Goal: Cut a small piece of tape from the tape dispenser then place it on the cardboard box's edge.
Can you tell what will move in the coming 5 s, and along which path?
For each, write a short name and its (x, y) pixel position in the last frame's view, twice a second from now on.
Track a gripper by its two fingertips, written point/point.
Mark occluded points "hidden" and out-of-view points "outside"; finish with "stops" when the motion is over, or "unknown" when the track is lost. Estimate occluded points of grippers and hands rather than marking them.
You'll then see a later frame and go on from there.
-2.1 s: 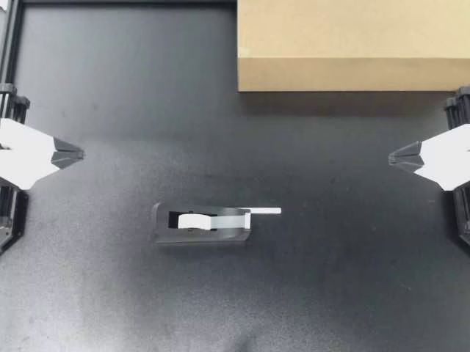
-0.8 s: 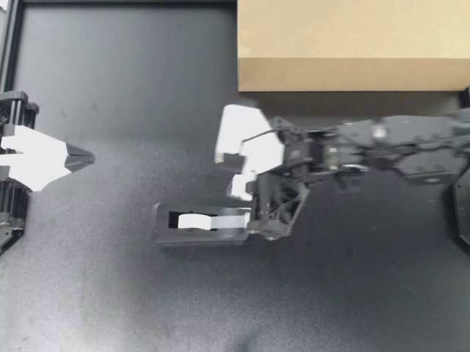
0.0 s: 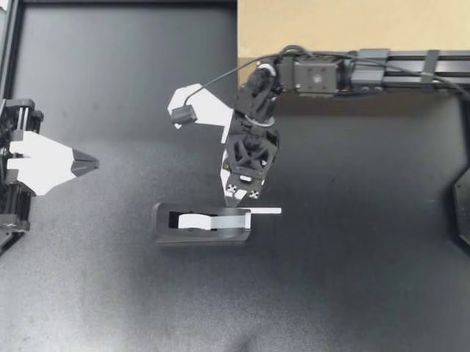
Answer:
small piece of translucent white tape: (231, 221) (231, 221) (231, 221) (234, 222) (238, 222) (242, 222) (264, 221) (270, 221) (269, 213) (268, 205) (265, 188)
robot's left gripper: (82, 164)/(82, 164) (85, 165)/(85, 165) (85, 165)/(85, 165) (85, 165)/(85, 165) (85, 167)/(85, 167) (85, 167)/(85, 167) (85, 167)/(85, 167) (86, 167)/(86, 167) (90, 170)/(90, 170) (109, 159)/(107, 189) (160, 158)/(160, 188)
robot's right gripper: (230, 201)/(231, 199) (227, 213)/(231, 198) (226, 221)/(231, 207) (227, 223)/(230, 213) (225, 216)/(225, 216) (237, 218)/(237, 218) (259, 217)/(259, 217) (268, 215)/(268, 215) (263, 215)/(263, 215) (267, 199)/(267, 199) (269, 182)/(269, 182)

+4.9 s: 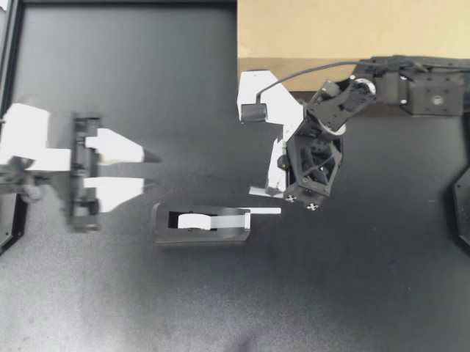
small piece of translucent white tape: (269, 194) (249, 166) (238, 167) (236, 167) (233, 168) (231, 168) (230, 157) (233, 99) (242, 54) stops
robot's left gripper: (148, 158)/(148, 187) (195, 156)/(196, 186) (207, 153)/(208, 183) (211, 156)/(213, 182) (212, 168)/(212, 170) (212, 168)/(212, 169) (212, 169)/(212, 170) (212, 94)/(213, 95) (228, 55)/(228, 55) stops
robot's right gripper: (270, 187)/(270, 187) (250, 160)/(250, 160) (239, 160)/(239, 160) (234, 161)/(234, 161) (234, 161)/(234, 161) (231, 164)/(231, 155) (235, 165)/(236, 137) (265, 114)/(272, 87) (271, 54)/(277, 43) (267, 48)/(267, 48) (258, 45)/(258, 45)

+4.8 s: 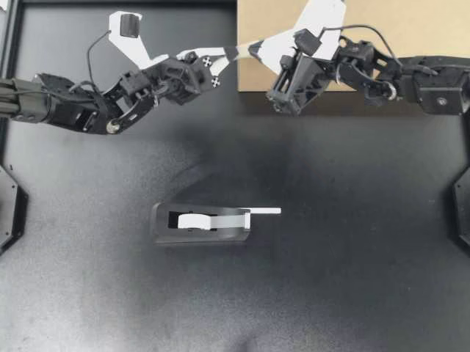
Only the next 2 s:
robot's left gripper: (228, 52)/(229, 52) (226, 53)/(227, 53) (227, 54)/(227, 54) (220, 56)/(232, 54) (210, 63)/(223, 62)
robot's right gripper: (260, 45)/(261, 45) (254, 46)/(254, 45) (253, 41)/(253, 41) (249, 40)/(249, 39) (248, 35)/(249, 34)

